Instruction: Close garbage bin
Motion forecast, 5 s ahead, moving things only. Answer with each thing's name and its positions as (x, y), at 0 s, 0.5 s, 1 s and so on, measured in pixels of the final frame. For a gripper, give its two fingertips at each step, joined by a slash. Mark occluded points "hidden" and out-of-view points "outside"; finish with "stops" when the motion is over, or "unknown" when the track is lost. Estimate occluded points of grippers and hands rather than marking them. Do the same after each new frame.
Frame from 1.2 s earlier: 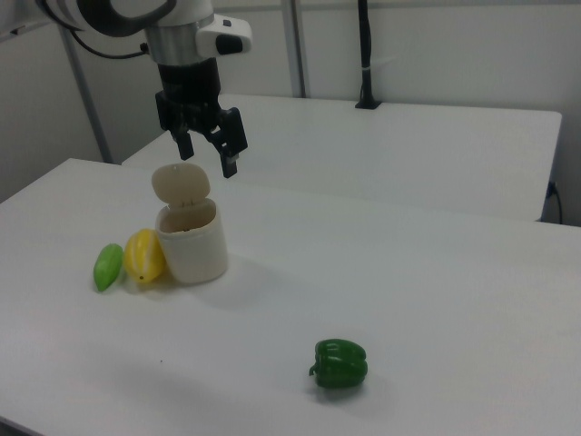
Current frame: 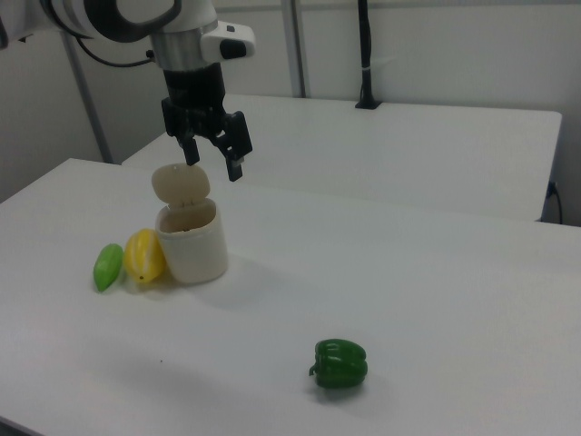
beige garbage bin lid: (181, 184) (181, 184) (181, 184) (181, 184) (181, 184) (181, 184) (181, 184) (181, 184) (181, 184) (182, 192) (183, 200)
gripper: (237, 177)/(198, 165) (227, 170)/(204, 162) (225, 165)/(224, 165) (218, 147)/(217, 147) (199, 153)/(199, 153) (181, 163)/(181, 163) (176, 166)/(176, 166) (171, 160)/(171, 159) (177, 158)/(177, 158) (185, 172)/(185, 172) (190, 191)/(190, 191)

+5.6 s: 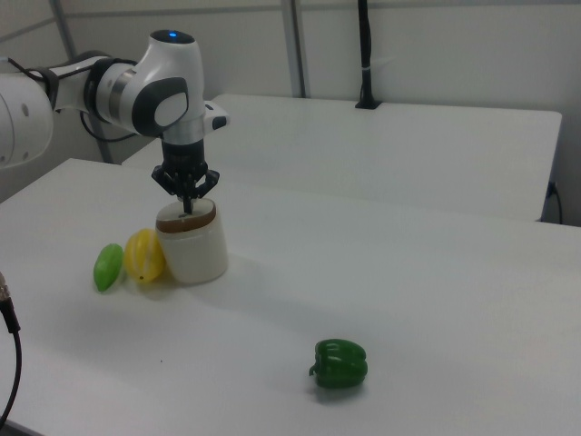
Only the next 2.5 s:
gripper: (192, 213)/(192, 213) (191, 224)/(191, 224) (192, 223)/(191, 223) (199, 194)/(196, 194) (206, 190)/(188, 185) (263, 194)/(222, 179)

